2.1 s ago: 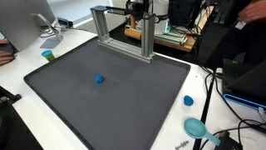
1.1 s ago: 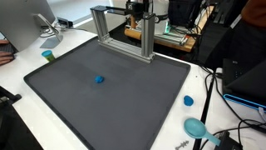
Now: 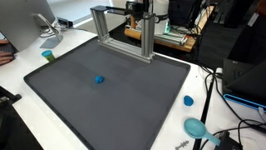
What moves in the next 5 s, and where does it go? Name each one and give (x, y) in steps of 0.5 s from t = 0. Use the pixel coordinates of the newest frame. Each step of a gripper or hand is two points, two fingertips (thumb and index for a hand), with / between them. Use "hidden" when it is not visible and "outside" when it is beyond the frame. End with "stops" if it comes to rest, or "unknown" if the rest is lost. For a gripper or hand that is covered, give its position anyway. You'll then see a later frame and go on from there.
human hand on the left: (5, 52)/(13, 55) (5, 52)/(13, 54) (3, 42)/(9, 42) stops
gripper: outside outside outside/(143, 2) (125, 1)/(139, 3) outside/(138, 1) outside outside (127, 0)/(141, 3) (126, 6)/(139, 9) (125, 7)/(137, 10) (126, 7)/(137, 9)

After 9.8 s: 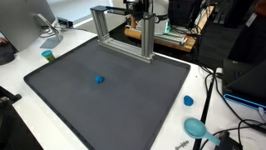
wooden roller with handle: (133, 29) (132, 29) (132, 29) (132, 29) (132, 30) (128, 37) (123, 44) (115, 51) (102, 57) (90, 62) (92, 65)
human hand on the left: (3, 42)/(7, 42) (3, 42)/(7, 42) (3, 42)/(7, 42) (3, 42)/(7, 42) (3, 42)/(7, 42) (3, 42)/(7, 42) (3, 42)/(7, 42) (3, 42)/(7, 42) (3, 42)/(7, 42) (3, 42)/(8, 42) (4, 48)/(11, 49)
gripper: (125, 3)/(139, 6) (127, 3)/(140, 7) (129, 6)/(137, 8) (129, 7)/(136, 8) (128, 7)/(135, 8) (130, 7)/(138, 8) (118, 16)/(125, 20) (118, 20)/(125, 24) (100, 29)/(106, 32) (81, 36)/(87, 39) (81, 40)/(87, 44)

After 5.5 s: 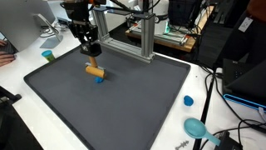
wooden roller with handle: (94, 67) (95, 68) (96, 68) (97, 70) (98, 70) (93, 65) (95, 68) (95, 72) (92, 75) (92, 75) (94, 75)
human hand on the left: (6, 53)/(14, 56) (3, 49)/(9, 50) (1, 46)/(4, 44) stops
gripper: (85, 48)/(93, 49) (87, 47)/(94, 48) (87, 49)/(95, 50) (89, 50)/(96, 52) (89, 51)/(97, 52) (84, 45)/(93, 47) (86, 48)/(95, 49) (87, 53)/(94, 55) (84, 56)/(92, 58) stops

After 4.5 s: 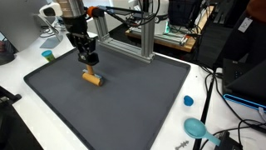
wooden roller with handle: (92, 75) (94, 75) (95, 73) (96, 71) (97, 70) (98, 69) (99, 69) (100, 69) (100, 69) stops
blue play dough: (97, 78) hidden hidden hidden (99, 76) (100, 76) stops
gripper: (84, 56)/(91, 59) (85, 56)/(92, 57) (85, 53)/(92, 55) (86, 53)/(93, 55) (88, 52)/(94, 53) (89, 51)/(95, 53) (89, 51)/(96, 53) (90, 52)/(98, 54) (93, 52)/(100, 55) (90, 52)/(97, 54) (93, 52)/(99, 54)

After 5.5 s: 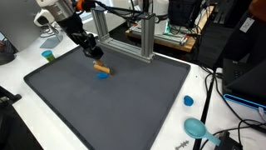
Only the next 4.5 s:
wooden roller with handle: (101, 66) (101, 68) (100, 70) (98, 71) (97, 73) (94, 77) (93, 74) (96, 69) (99, 63) (102, 59)
gripper: (88, 51)/(95, 53) (88, 51)/(94, 53) (88, 55)/(94, 57) (84, 56)/(91, 59) (84, 57)/(90, 60) (81, 60)/(88, 62) (78, 63)/(85, 65) (80, 35)/(90, 33) (86, 38)/(95, 34) (86, 45)/(95, 41)

